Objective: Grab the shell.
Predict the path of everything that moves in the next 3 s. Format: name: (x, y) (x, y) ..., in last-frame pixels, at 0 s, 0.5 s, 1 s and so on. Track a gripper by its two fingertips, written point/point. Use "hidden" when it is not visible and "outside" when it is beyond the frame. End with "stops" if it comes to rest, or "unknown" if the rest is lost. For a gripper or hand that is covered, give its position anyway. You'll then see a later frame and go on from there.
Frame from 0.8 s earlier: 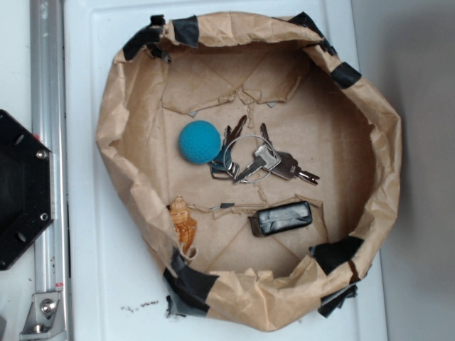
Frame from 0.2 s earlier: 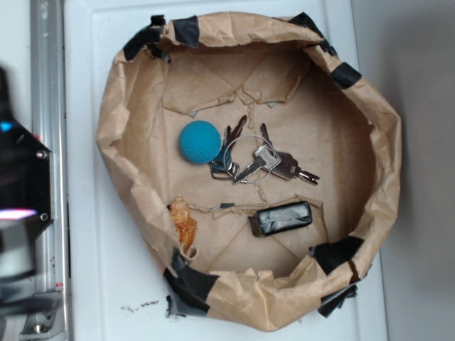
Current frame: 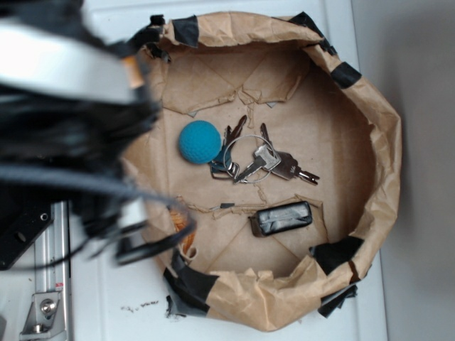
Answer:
orange spiral seashell: (183, 224) (183, 224) hidden hidden hidden (208, 195) (227, 146)
blue dimpled ball: (200, 142) hidden hidden (200, 142) hidden hidden (203, 122)
black robot gripper: (46, 174)/(107, 146) (182, 163)/(241, 138) (160, 202)/(217, 181) (166, 220)/(204, 210) (180, 213)/(210, 211) (199, 185)/(226, 190) (222, 134)/(246, 141)

